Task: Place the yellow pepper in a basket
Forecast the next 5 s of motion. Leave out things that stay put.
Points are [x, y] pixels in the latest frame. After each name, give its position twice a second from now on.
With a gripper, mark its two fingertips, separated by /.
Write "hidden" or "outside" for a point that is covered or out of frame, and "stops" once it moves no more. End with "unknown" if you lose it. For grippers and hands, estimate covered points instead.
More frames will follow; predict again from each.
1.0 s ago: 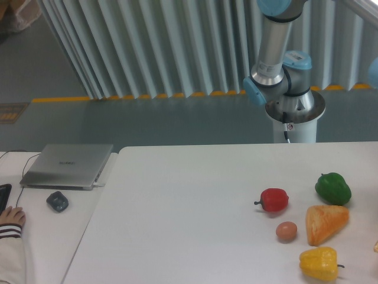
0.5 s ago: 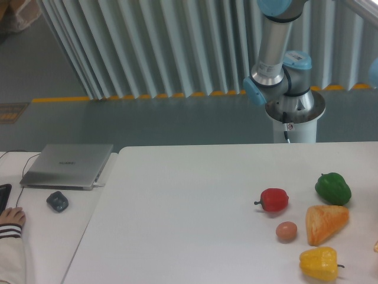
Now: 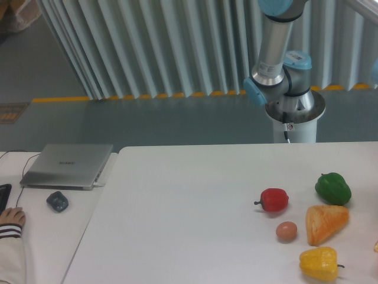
yellow bell pepper: [320, 264] [320, 264] [320, 264] [320, 264] [320, 264] [320, 264] [320, 264] [320, 264] [326, 259] [354, 241] [376, 227]
gripper: outside outside outside [369, 224]/[341, 203] [346, 250]/[335, 222] [324, 270]/[320, 239] [328, 273]/[326, 241] [327, 281]/[324, 248] [326, 273]/[324, 259] [335, 247]/[328, 235] outside

